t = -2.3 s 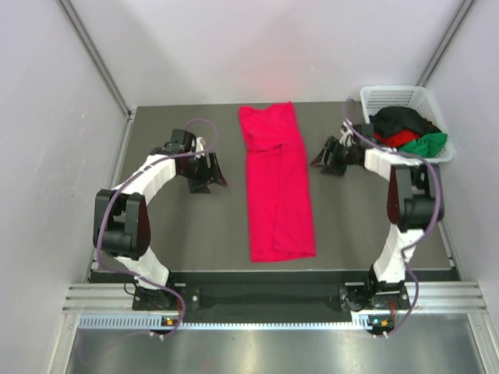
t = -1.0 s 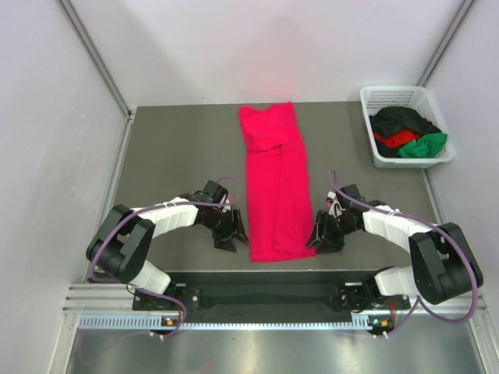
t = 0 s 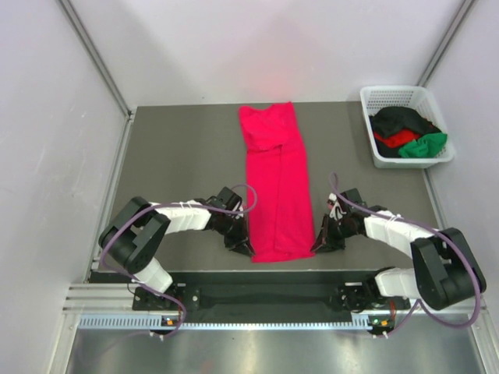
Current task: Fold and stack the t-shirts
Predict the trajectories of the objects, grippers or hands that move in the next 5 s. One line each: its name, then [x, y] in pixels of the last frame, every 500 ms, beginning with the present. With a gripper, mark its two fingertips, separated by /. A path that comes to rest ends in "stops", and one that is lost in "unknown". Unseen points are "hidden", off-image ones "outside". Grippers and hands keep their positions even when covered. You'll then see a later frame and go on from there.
pink t-shirt: [278, 183] [277, 179] [276, 170] [276, 160] [275, 156] stops
robot's left gripper: [254, 255]/[254, 255] [248, 239]/[248, 239] [253, 220]/[253, 220] [254, 186]/[254, 186] [253, 173]/[253, 173] [245, 169]/[253, 167] [235, 200]/[247, 197] [243, 208]/[254, 202] [250, 202]/[257, 198] [254, 200]/[254, 200] [257, 176]/[257, 176]
robot's right gripper: [312, 250]/[312, 250] [317, 249]/[317, 249] [313, 231]/[313, 231] [311, 185]/[311, 185] [306, 164]/[306, 164] [301, 154]/[310, 157] [316, 195]/[324, 198] [309, 197]/[317, 202] [306, 194]/[312, 198] [307, 196]/[307, 196] [311, 188]/[311, 188]

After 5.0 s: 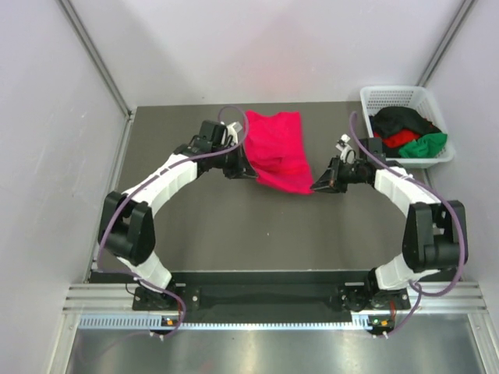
pink t-shirt: [277, 152] [277, 155] [276, 151] [277, 146] [277, 146] [277, 146] [266, 148] [211, 150] [180, 144] [163, 140] [156, 139]
robot's left gripper: [257, 176]/[257, 176] [251, 186]/[251, 186] [249, 152]/[249, 152] [240, 129]/[253, 127] [237, 145]/[249, 142] [251, 147]/[258, 144] [247, 151]/[247, 151] [183, 149]/[183, 149] [150, 141]/[150, 141] [141, 139]/[141, 139] [133, 138]/[133, 138]
robot's right gripper: [311, 189]/[311, 189] [313, 192]/[313, 192] [306, 143]/[306, 143] [292, 117]/[298, 122] [294, 131]/[300, 135] [292, 147]/[299, 152] [296, 144]/[302, 149] [308, 133]/[315, 137] [310, 138]/[317, 141] stops

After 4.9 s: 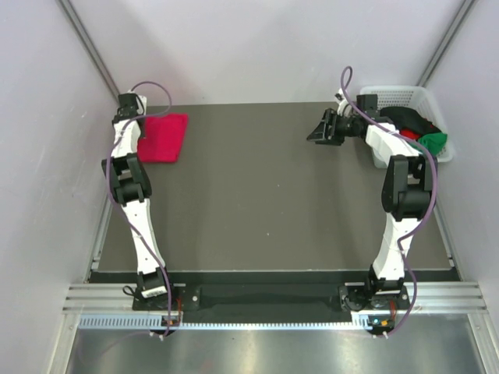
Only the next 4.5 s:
robot's left gripper: [134, 138]/[134, 138] [133, 138]/[133, 138] [133, 139]/[133, 139] [122, 138]/[136, 139] [149, 117]/[150, 117] [163, 179]/[163, 179] [162, 170]/[162, 170] [161, 162]/[161, 162] [161, 160]/[161, 160] [165, 154]/[187, 156]

